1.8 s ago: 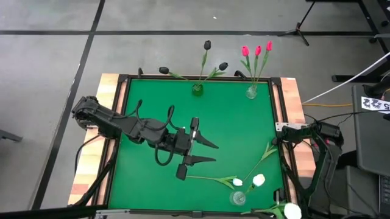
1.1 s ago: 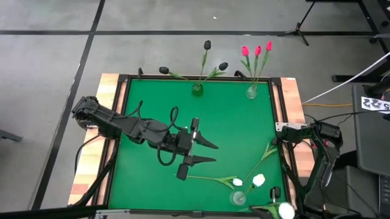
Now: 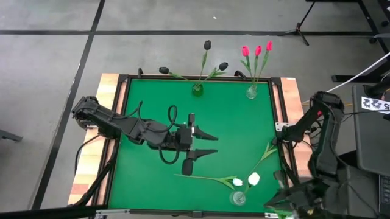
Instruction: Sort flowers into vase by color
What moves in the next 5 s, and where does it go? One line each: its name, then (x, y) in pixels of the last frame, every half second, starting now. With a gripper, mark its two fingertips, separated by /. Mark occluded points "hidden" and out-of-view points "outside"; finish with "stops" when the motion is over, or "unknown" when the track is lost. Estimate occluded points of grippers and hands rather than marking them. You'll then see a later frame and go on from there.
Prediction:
white tulip: (283, 215) (296, 186) (286, 175) (272, 177) (263, 184) (261, 181) (256, 179) (253, 179) (250, 182) stops
robot's left gripper: (217, 141)/(217, 151) (216, 133)/(217, 143) (214, 133)/(216, 143) (214, 136)/(215, 146) (214, 136)/(215, 146) (213, 135)/(215, 146) (214, 134)/(215, 145) (213, 133)/(215, 143) (210, 137)/(212, 146) (206, 151)/(207, 159) (213, 169)/(213, 177)
robot's right gripper: (264, 207)/(264, 207) (271, 196)/(271, 196) (262, 191)/(262, 191) (252, 193)/(252, 193) (247, 192)/(247, 192) (245, 192)/(245, 192) (245, 191)/(243, 189) (246, 193)/(243, 187) (247, 192)/(243, 185) (252, 188)/(247, 181) (253, 187)/(248, 180)

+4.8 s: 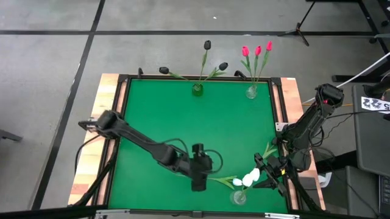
white tulip: (218, 180) (218, 180) (218, 180) (218, 180) (220, 173) (229, 144) (249, 120) (252, 117) stops
robot's left gripper: (211, 163)/(212, 171) (218, 174)/(217, 181) (216, 175)/(215, 182) (213, 179)/(213, 183) (215, 175)/(215, 176) (223, 143)/(223, 143) (241, 125)/(241, 125) (246, 123)/(246, 123) stops
robot's right gripper: (253, 187)/(248, 180) (253, 188)/(248, 180) (253, 188)/(248, 180) (253, 188)/(248, 180) (251, 183)/(246, 176) (249, 170)/(246, 162) (244, 155)/(243, 147) (247, 139)/(245, 131) (243, 131)/(241, 121) stops

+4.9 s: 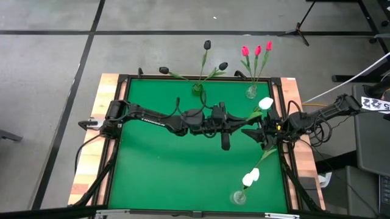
white tulip: (252, 117) (252, 117) (253, 118) (253, 118) (261, 116) (273, 113) (285, 119) (299, 162) (301, 185) (287, 177) (276, 172)
robot's left gripper: (248, 122)/(248, 122) (248, 122)/(248, 123) (247, 122)/(248, 123) (247, 123)/(248, 123) (244, 126)/(244, 133) (230, 126)/(230, 137) (222, 137)/(221, 148) (220, 142)/(220, 154) (220, 143)/(219, 155) stops
robot's right gripper: (242, 131)/(239, 121) (241, 129)/(239, 119) (241, 125)/(240, 120) (240, 125)/(240, 125) (240, 124)/(240, 124) (250, 114)/(250, 114) (267, 131)/(267, 131) (292, 165)/(292, 165) (282, 192)/(282, 192) (268, 188)/(268, 188) (264, 180)/(264, 180)

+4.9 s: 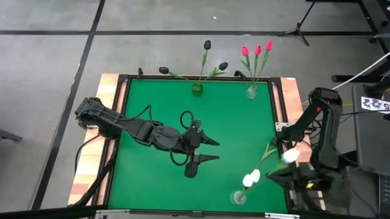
white tulip: (276, 170) (274, 176) (268, 181) (265, 181) (266, 180) (266, 179) (263, 179) (259, 180) (257, 181) (255, 182) (252, 180)
robot's left gripper: (219, 146)/(218, 158) (218, 143)/(218, 155) (218, 141)/(219, 153) (218, 141)/(219, 153) (218, 141)/(219, 153) (218, 141)/(218, 153) (218, 139)/(218, 151) stops
robot's right gripper: (265, 176)/(265, 176) (266, 183)/(266, 183) (257, 187)/(257, 187) (260, 186)/(260, 186) (261, 188)/(261, 188) (257, 185)/(257, 185) (255, 185)/(255, 185) (254, 185)/(254, 185) (252, 185)/(252, 185) (250, 187)/(250, 187) (250, 187)/(248, 183)

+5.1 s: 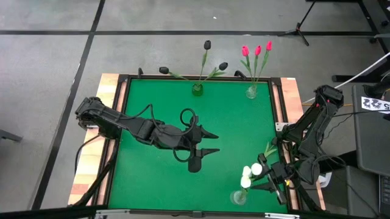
white tulip: (252, 180) (252, 183) (253, 186) (254, 190) (254, 189) (252, 188) (255, 191) stops
black tulip: (265, 155) (265, 155) (265, 155) (265, 155) (265, 155) (265, 155) (265, 155) (265, 155) (266, 156) (264, 147) (264, 128)
robot's left gripper: (218, 138)/(219, 149) (218, 138)/(219, 149) (218, 138)/(219, 149) (218, 138)/(219, 149) (217, 138)/(218, 150) (216, 139)/(217, 150) (214, 139)/(214, 150) (213, 139)/(214, 150) (212, 139)/(213, 150) (212, 132)/(214, 143) (204, 130)/(206, 139)
robot's right gripper: (250, 188)/(248, 183) (251, 190)/(248, 184) (251, 192)/(249, 187) (255, 194)/(253, 189) (261, 181)/(260, 176) (260, 173)/(257, 167) (259, 170)/(256, 164) (259, 168)/(256, 162) (256, 163)/(256, 162) (249, 153)/(249, 153) (249, 133)/(249, 133)

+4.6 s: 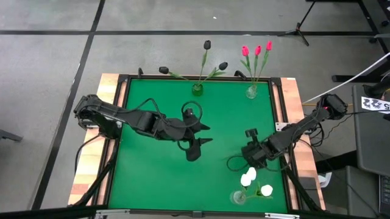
black tulip: (263, 145) (264, 123) (257, 109) (244, 105) (233, 105) (228, 106) (228, 106) (226, 102) (223, 91) (217, 73) (209, 52)
robot's left gripper: (210, 129)/(212, 140) (205, 129)/(206, 138) (206, 123)/(208, 130) (204, 120)/(206, 127) (204, 122)/(206, 130) (204, 120)/(205, 124) (204, 123)/(204, 124) (204, 123)/(204, 123) (201, 113)/(201, 113) (206, 88)/(206, 88) (196, 73)/(196, 73)
robot's right gripper: (248, 150)/(248, 150) (250, 130)/(250, 130) (248, 114)/(248, 114) (230, 114)/(230, 114) (220, 115)/(220, 115) (215, 115)/(215, 115) (213, 114)/(213, 114) (212, 113)/(211, 109) (213, 104)/(212, 94) (219, 87)/(223, 75) (199, 68)/(205, 60)

